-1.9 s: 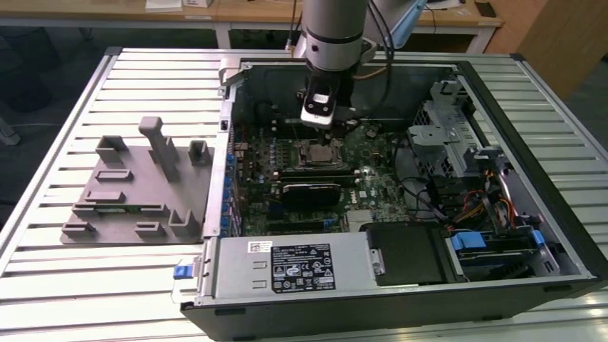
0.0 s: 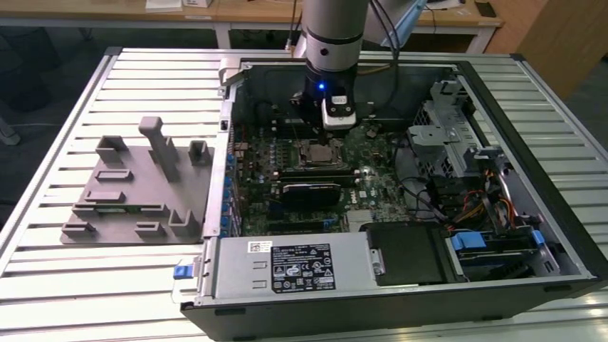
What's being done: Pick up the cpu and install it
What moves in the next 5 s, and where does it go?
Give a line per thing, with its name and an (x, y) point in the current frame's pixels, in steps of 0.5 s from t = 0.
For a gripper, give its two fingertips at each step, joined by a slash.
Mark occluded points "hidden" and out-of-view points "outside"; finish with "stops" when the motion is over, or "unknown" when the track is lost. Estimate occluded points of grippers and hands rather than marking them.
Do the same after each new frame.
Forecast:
gripper: (321, 146)/(321, 146) (321, 148)/(321, 148) (321, 148)/(321, 148) (321, 148)/(321, 148) (319, 148)/(319, 148) (315, 150)/(315, 150) (313, 151)/(312, 151) (308, 152)/(308, 152) stops

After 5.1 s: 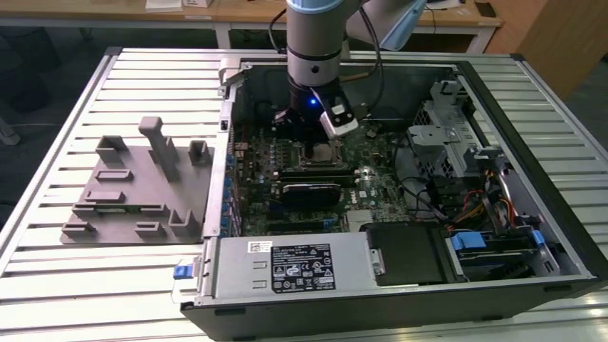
gripper: (307, 156)/(307, 156) (308, 153)/(307, 153) (308, 148)/(308, 148) (315, 148)/(315, 148) (315, 146)/(315, 146) (320, 146)/(320, 146) (322, 145)/(322, 145) (322, 144)/(322, 144) (322, 144)/(322, 144) (321, 144)/(320, 144) (317, 144)/(317, 144)

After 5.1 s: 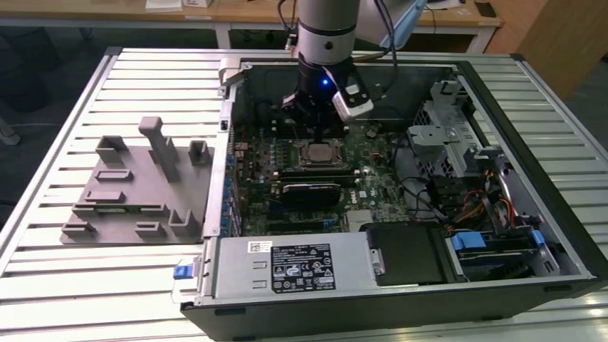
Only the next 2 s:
gripper: (316, 144)/(316, 144) (313, 144)/(313, 144) (310, 144)/(310, 144) (305, 144)/(305, 144) (298, 144)/(298, 144)

